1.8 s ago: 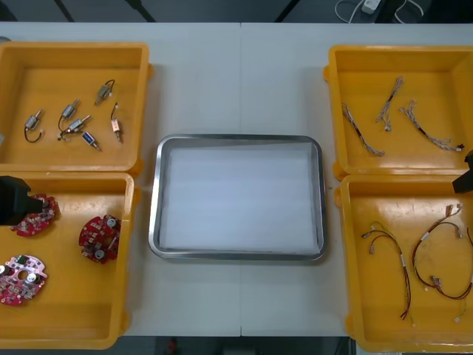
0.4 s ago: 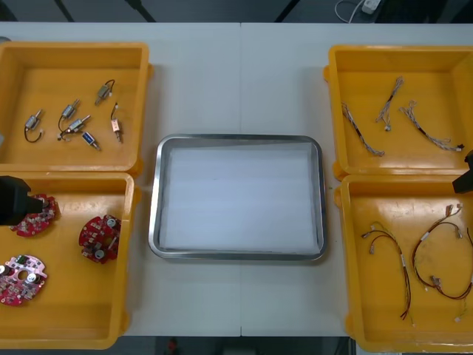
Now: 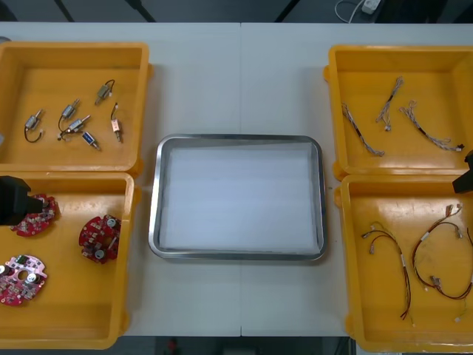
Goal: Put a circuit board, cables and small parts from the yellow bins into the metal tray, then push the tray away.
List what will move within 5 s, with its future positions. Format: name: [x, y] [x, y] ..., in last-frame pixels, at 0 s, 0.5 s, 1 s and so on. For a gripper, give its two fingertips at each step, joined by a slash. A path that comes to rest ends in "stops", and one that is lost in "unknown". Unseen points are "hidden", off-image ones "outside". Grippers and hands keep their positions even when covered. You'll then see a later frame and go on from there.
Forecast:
left gripper: [42, 200]/[41, 212] [42, 200]/[41, 212] [42, 200]/[41, 212] [43, 201]/[42, 212] [41, 203]/[40, 214] [31, 213]/[30, 225] [28, 226]/[26, 238] [26, 240]/[22, 251] [27, 252]/[23, 264] [32, 265]/[27, 277] [36, 267]/[33, 279]
right gripper: [452, 183]/[455, 193] [452, 183]/[455, 193] [452, 183]/[455, 193] outside outside outside outside [466, 265]/[472, 271] [462, 268]/[471, 275] [455, 273]/[470, 281] [460, 273]/[469, 283]

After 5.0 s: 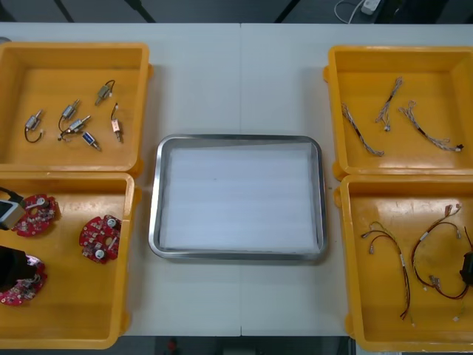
red round circuit board: [21, 280] [21, 280] [21, 280] [20, 281] [20, 282] [19, 280] [7, 259] [13, 253] [53, 232] [97, 213] [133, 215]
red, black and yellow cable: [458, 274] [463, 274] [469, 268] [464, 227] [455, 193] [428, 196] [422, 199] stops
left gripper: [36, 267]/[33, 279] [39, 270]/[36, 281] [46, 275]/[41, 286] [47, 276]/[42, 287] [44, 277]/[41, 286] [39, 274]/[37, 281] [27, 256]/[25, 263] [34, 252]/[31, 259] [74, 225]/[72, 232] [119, 203]/[117, 211] [155, 204]/[153, 212]
right gripper: [460, 273]/[469, 283] outside outside outside [466, 195]/[471, 200] [442, 196]/[446, 202] [434, 199]/[439, 205] stops

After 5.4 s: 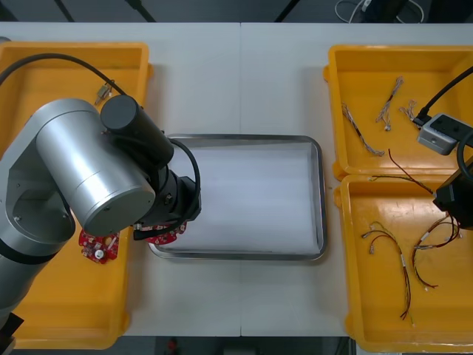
red round circuit board: [160, 220] [171, 221] [183, 223] [194, 225] stops
red, black and yellow cable: [421, 200] [421, 200] [421, 200] [421, 200] [421, 200] [420, 201] [363, 207] [286, 210] [274, 220] [267, 223] [263, 221]
left gripper: [183, 209]/[180, 217] [193, 210]/[190, 219] [203, 211]/[200, 221] [213, 212]/[209, 223] [205, 187]/[201, 200] [197, 163]/[192, 176] [124, 102]/[121, 116] [34, 38]/[37, 48] outside outside [2, 42]/[7, 52]
right gripper: [434, 200]/[438, 206] [434, 200]/[438, 206] [434, 200]/[438, 206] [434, 200]/[438, 206] [433, 200]/[437, 206] [432, 201]/[436, 207] [372, 203]/[376, 210] [291, 203]/[292, 210] [279, 211]/[279, 218] [272, 211]/[273, 222] [268, 206]/[270, 224]

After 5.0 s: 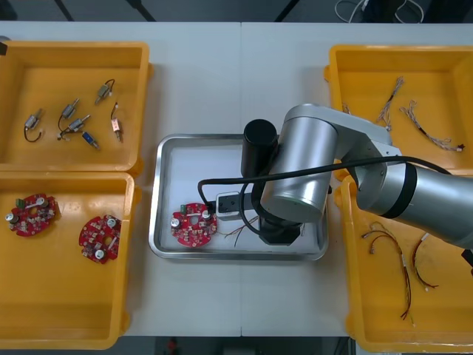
small silver solenoid with black wire: [33, 125] [33, 125] [33, 125] [33, 125] [33, 125] [33, 125] [33, 125] [33, 125] [34, 126] [38, 124] [39, 107]
left gripper: [2, 42]/[7, 52] [24, 71]/[30, 80] [28, 84]/[35, 93] [33, 98]/[41, 107] [36, 107]/[43, 116] [34, 112]/[42, 120] [37, 115]/[45, 123] [39, 118]/[47, 126] [38, 121]/[46, 128] [38, 117]/[46, 122] [39, 99]/[47, 105]
right gripper: [268, 206]/[270, 224] [277, 189]/[279, 203] [330, 160]/[333, 172] [383, 132]/[387, 142] [422, 117]/[428, 126] [441, 123]/[447, 132] [434, 127]/[440, 135] [426, 132]/[427, 140] [424, 135]/[418, 144] [422, 133]/[417, 140] [422, 126]/[420, 131]

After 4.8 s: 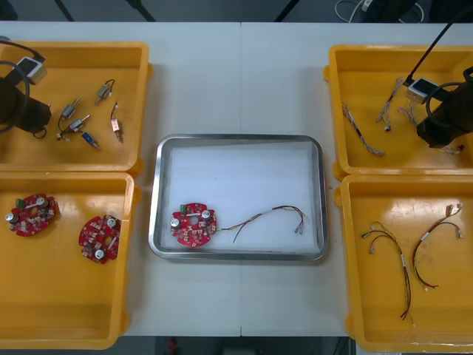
small silver solenoid with black wire: [41, 121] [36, 87] [71, 95] [103, 118] [153, 135] [182, 161] [188, 168] [192, 172] [191, 175] stops
grey twisted wire bundle with black plug: [429, 134] [422, 121] [428, 111] [421, 102] [408, 103] [403, 115] [403, 116] [400, 117] [394, 118] [388, 119] [351, 138]
left gripper: [41, 113]/[48, 118] [37, 78]/[44, 84] [69, 86]/[78, 89] [101, 111]/[110, 113] [150, 129]/[159, 129] [178, 155]/[187, 154] [183, 161]/[192, 161] [181, 159]/[190, 158] [167, 141]/[177, 139] [153, 123]/[164, 121] [113, 80]/[121, 86]
right gripper: [421, 130]/[418, 135] [424, 120]/[422, 125] [430, 106]/[428, 112] [423, 97]/[421, 103] [411, 100]/[409, 105] [408, 113]/[406, 118] [407, 113]/[405, 118] [405, 114]/[403, 119] [399, 116]/[397, 121] [393, 118]/[391, 123] [354, 136]/[353, 142]

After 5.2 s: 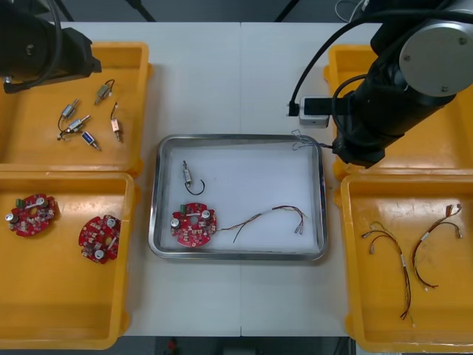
grey twisted wire bundle with black plug: [333, 148] [282, 169] [271, 170] stops
small silver solenoid with black wire: [68, 115] [68, 115] [68, 115] [68, 115] [68, 115] [68, 115] [68, 115] [68, 115] [68, 114] [67, 104] [66, 92]
left gripper: [94, 61]/[101, 70] [59, 58]/[66, 69] [49, 63]/[56, 73] [54, 75]/[60, 84] [59, 86]/[64, 97] [65, 101]/[72, 110] [67, 105]/[75, 114] [68, 107]/[76, 114] [68, 108]/[75, 113] [66, 97]/[74, 103] [64, 85]/[72, 91]
right gripper: [336, 145]/[335, 151] [284, 166]/[284, 172] [269, 168]/[270, 175] [274, 168]/[274, 182] [287, 151]/[288, 164] [318, 127]/[321, 140] [364, 127]/[368, 138] [406, 138]/[409, 148] [429, 155]/[430, 166] [434, 168]/[435, 178] [433, 174]/[435, 184]

